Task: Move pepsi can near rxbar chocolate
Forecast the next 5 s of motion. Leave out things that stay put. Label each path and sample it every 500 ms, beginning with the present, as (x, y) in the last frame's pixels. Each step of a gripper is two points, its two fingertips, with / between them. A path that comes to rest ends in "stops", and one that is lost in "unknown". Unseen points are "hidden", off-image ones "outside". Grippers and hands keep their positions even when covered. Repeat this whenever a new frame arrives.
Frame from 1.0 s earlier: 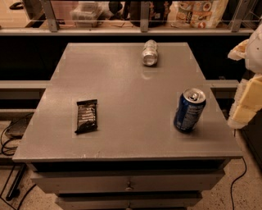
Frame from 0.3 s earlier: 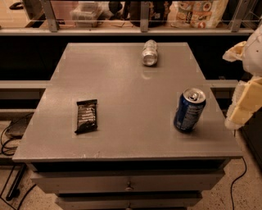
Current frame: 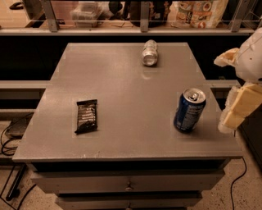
blue pepsi can: (190, 110) (190, 110) (190, 110) (183, 103) (169, 94) (165, 94) (150, 94) (130, 93) (117, 93) (109, 95) (106, 97)
robot gripper with padded fingers: (224, 130)/(216, 62) (212, 131)/(208, 70) (197, 124)/(197, 85) (186, 111)/(188, 86) (173, 102)/(174, 75) (169, 103)/(169, 76) (154, 102)/(154, 76) (134, 100)/(133, 75) (120, 100)/(120, 75) (114, 105)/(113, 73) (115, 117)/(111, 66)

